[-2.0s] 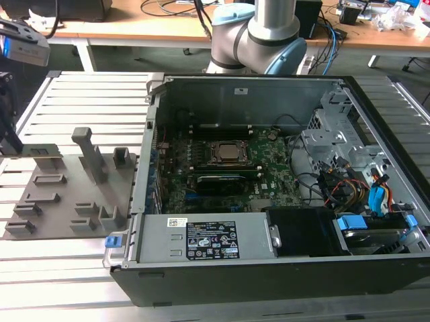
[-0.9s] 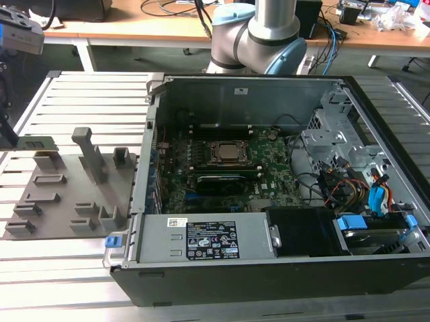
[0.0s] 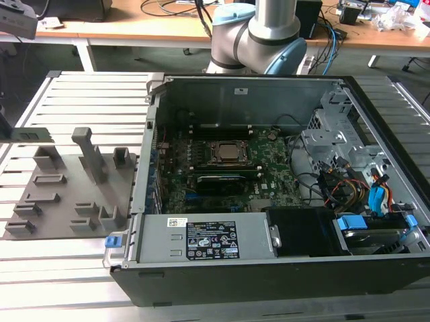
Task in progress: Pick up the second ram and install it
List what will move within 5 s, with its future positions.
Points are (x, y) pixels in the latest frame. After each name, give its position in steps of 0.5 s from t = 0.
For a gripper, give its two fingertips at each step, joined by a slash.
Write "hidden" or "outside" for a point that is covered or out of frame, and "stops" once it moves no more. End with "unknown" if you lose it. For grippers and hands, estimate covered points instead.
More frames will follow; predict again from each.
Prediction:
green RAM stick: (2, 135) (1, 130) (0, 126) (0, 124) (0, 122) (2, 122) (10, 122) (24, 122) (41, 122) (54, 122) (67, 122)
gripper: (9, 151)/(8, 153) (7, 147)/(5, 150) (3, 143)/(2, 145) (4, 141)/(3, 143) (3, 139)/(2, 141) (6, 139)/(5, 141) (18, 139)/(17, 141) (33, 138)/(32, 140) (51, 138)/(50, 140) (60, 138)/(59, 140) (72, 137)/(71, 139)

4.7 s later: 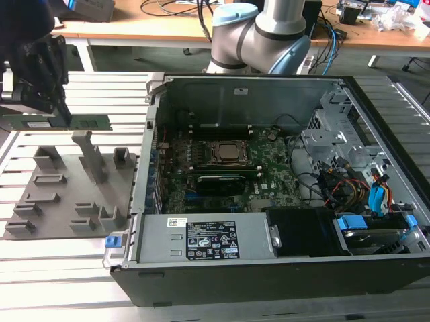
green RAM stick: (58, 122) (72, 122) (84, 122) (94, 122) (104, 122) (115, 123) (128, 123) (142, 123) (155, 123) (170, 123) (191, 123)
gripper: (63, 137)/(62, 140) (76, 137)/(76, 139) (89, 137)/(88, 139) (97, 137)/(97, 139) (108, 136)/(107, 138) (119, 136)/(118, 138) (130, 136)/(130, 138) (143, 135)/(143, 137) (157, 135)/(157, 137) (170, 135)/(170, 137) (201, 134)/(201, 136)

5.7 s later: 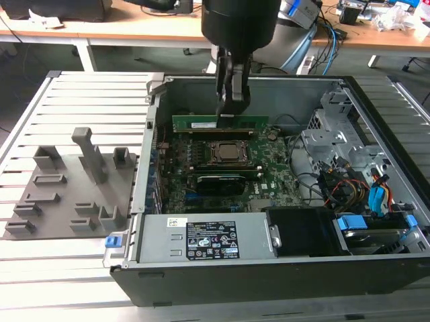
green RAM stick: (220, 123) (239, 123) (256, 123) (273, 123) (280, 123) (284, 123) (280, 120) (278, 120) (275, 122) (273, 124) (271, 125)
gripper: (219, 134)/(219, 136) (236, 133)/(236, 135) (252, 133)/(252, 135) (268, 132)/(268, 134) (282, 132)/(282, 134) (285, 132)/(285, 133) (281, 129)/(281, 131) (277, 127)/(278, 128) (276, 129)/(277, 131) (275, 132)/(276, 134) (274, 135)/(275, 136)

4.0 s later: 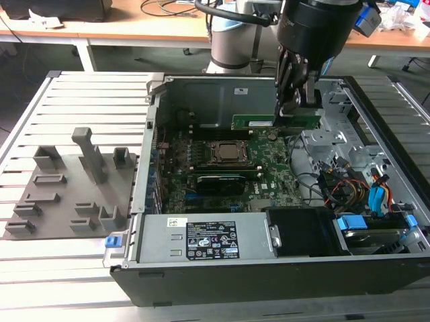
green RAM stick: (275, 122) (273, 124) (271, 125) (269, 127) (265, 122) (263, 120) (262, 119) (262, 119) (262, 119) (260, 119) (256, 120)
gripper: (276, 129)/(277, 131) (275, 132)/(276, 134) (274, 135)/(275, 136) (271, 135)/(271, 136) (265, 131)/(265, 133) (263, 127)/(263, 128) (263, 127)/(263, 128) (262, 127)/(263, 128) (262, 127)/(263, 128) (262, 126)/(262, 128) (257, 127)/(257, 129)

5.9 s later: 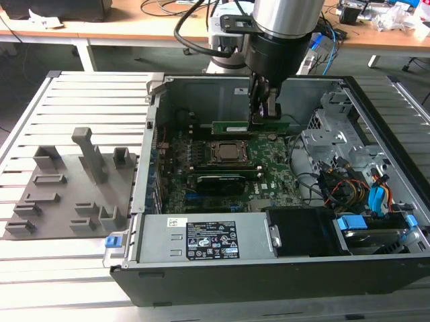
green RAM stick: (250, 128) (249, 131) (248, 133) (248, 136) (248, 138) (247, 140) (247, 143) (245, 146) (244, 149) (243, 152) (241, 154)
gripper: (251, 134)/(251, 136) (250, 137)/(251, 139) (250, 139)/(250, 141) (250, 141)/(250, 143) (249, 144)/(249, 145) (249, 146)/(249, 148) (248, 149)/(248, 151) (248, 152)/(248, 153) (247, 155)/(247, 157) (247, 158)/(247, 160) (246, 160)/(246, 162)

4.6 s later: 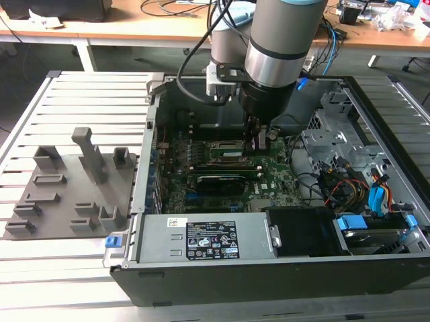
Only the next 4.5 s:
green RAM stick: (243, 153) (241, 154) (238, 155) (235, 155) (232, 155) (229, 154) (228, 156) (226, 158) (225, 159) (224, 160)
gripper: (246, 159)/(247, 160) (246, 161)/(246, 163) (244, 163)/(245, 164) (238, 160)/(238, 162) (233, 159)/(234, 161) (231, 160)/(231, 162) (230, 162)/(230, 164) (228, 164)/(228, 165) (227, 165)/(227, 167) (225, 168)/(225, 170)

